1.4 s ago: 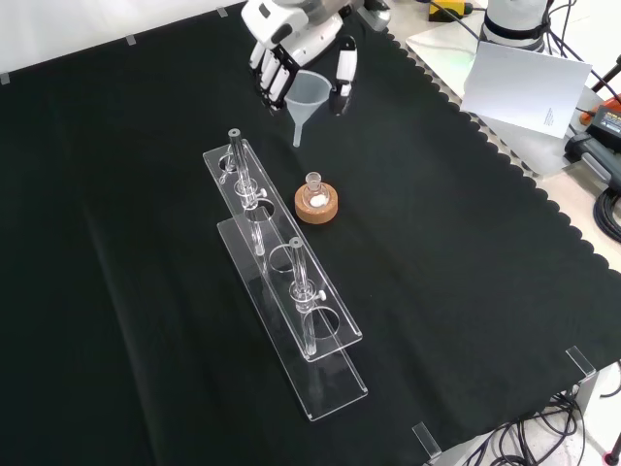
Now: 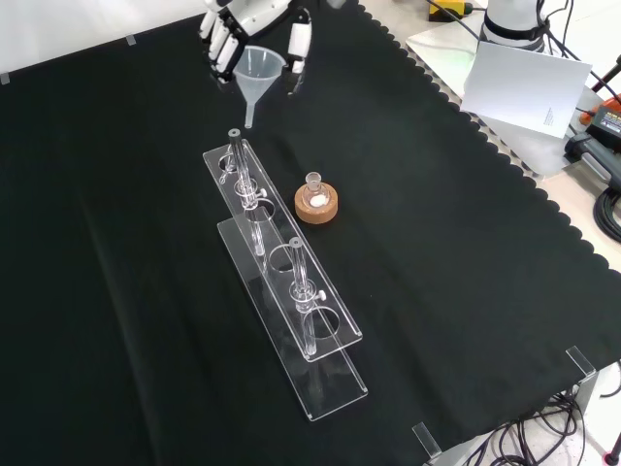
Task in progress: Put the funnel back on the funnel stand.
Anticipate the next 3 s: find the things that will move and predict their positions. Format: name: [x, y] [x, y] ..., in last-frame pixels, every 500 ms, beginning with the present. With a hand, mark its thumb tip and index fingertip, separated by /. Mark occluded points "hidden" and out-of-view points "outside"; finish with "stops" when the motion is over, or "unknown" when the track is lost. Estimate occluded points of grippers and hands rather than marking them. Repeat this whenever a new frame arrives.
translucent plastic funnel: [255, 76] [244, 92] [233, 107] [231, 129] [227, 138] [228, 144] [229, 150]
five-fingered robot hand: [292, 91]/[224, 85] [281, 106]/[214, 103] [271, 121]/[203, 121] [267, 142]/[202, 144] [261, 147]/[187, 151] [276, 118]/[192, 113] [297, 80]/[202, 64]

